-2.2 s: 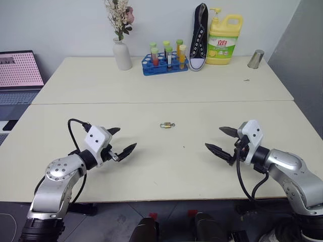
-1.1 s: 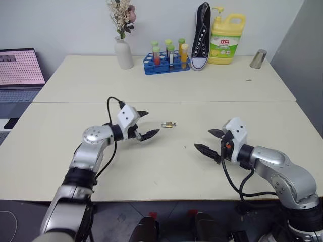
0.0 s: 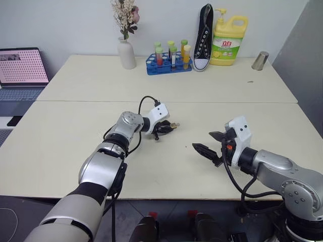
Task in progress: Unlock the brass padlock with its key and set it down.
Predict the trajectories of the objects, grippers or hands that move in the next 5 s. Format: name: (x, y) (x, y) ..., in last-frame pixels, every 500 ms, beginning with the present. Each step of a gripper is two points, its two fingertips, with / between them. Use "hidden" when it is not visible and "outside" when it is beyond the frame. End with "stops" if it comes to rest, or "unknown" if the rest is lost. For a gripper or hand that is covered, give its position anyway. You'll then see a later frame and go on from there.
brass padlock: (172, 126) (166, 141) (156, 161) (154, 160) (154, 161) (153, 161) (161, 153) (170, 144) stops
small silver key: (177, 125) (172, 140) (163, 160) (161, 159) (161, 160) (160, 162) (169, 153) (178, 144) stops
left gripper: (171, 124)/(174, 129) (166, 138)/(168, 144) (156, 155)/(158, 166) (155, 151)/(158, 168) (158, 152)/(160, 170) (157, 158)/(158, 167) (166, 148)/(167, 157) (175, 139)/(175, 147) stops
right gripper: (208, 133)/(192, 144) (209, 138)/(194, 152) (207, 143)/(194, 161) (206, 144)/(193, 162) (206, 144)/(192, 162) (204, 143)/(191, 161) (193, 140)/(181, 157) (182, 137)/(171, 152) (179, 140)/(173, 149) (176, 144)/(176, 145) (177, 145)/(176, 146)

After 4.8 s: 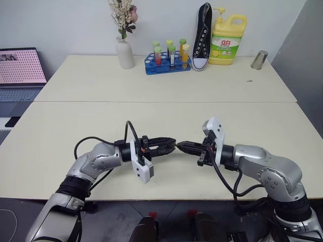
left gripper: (176, 140)/(176, 148) (176, 142)/(176, 149) (176, 140)/(175, 147) (176, 139)/(175, 147) (176, 138)/(175, 146) (176, 137)/(175, 146) (174, 135)/(174, 151) (171, 134)/(172, 150) (172, 136)/(172, 142) (173, 142)/(172, 144) (172, 137)/(171, 139)
right gripper: (177, 144)/(176, 146) (177, 147)/(176, 146) (176, 145)/(175, 144) (178, 140)/(172, 148) (178, 136)/(168, 150) (171, 140)/(169, 144) (169, 140)/(167, 144) (171, 141)/(170, 144) (174, 141)/(173, 145) stops

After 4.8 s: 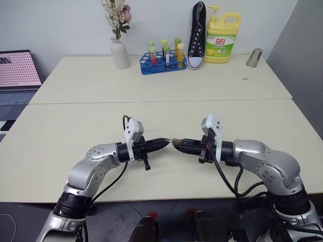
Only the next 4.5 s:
brass padlock: (175, 142) (173, 144) (173, 145) (173, 143) (173, 144) (173, 145) (173, 145) (174, 149) (175, 150) (178, 149)
small silver key: (183, 144) (182, 145) (181, 146) (181, 146) (181, 147) (181, 148) (181, 149) (181, 150) (183, 150) (185, 148)
left gripper: (170, 140)/(169, 142) (176, 132)/(175, 134) (173, 144)/(172, 146) (171, 144)/(171, 146) (168, 145)/(168, 147) (164, 147)/(164, 149) (161, 147)/(161, 149) (156, 149)/(158, 165) (150, 142)/(156, 166) (142, 138)/(150, 159)
right gripper: (175, 142)/(174, 145) (174, 143)/(173, 147) (174, 144)/(173, 148) (174, 144)/(173, 148) (174, 145)/(173, 149) (174, 146)/(172, 150) (174, 146)/(172, 151) (175, 149)/(174, 153) (184, 147)/(181, 157) (199, 143)/(197, 166)

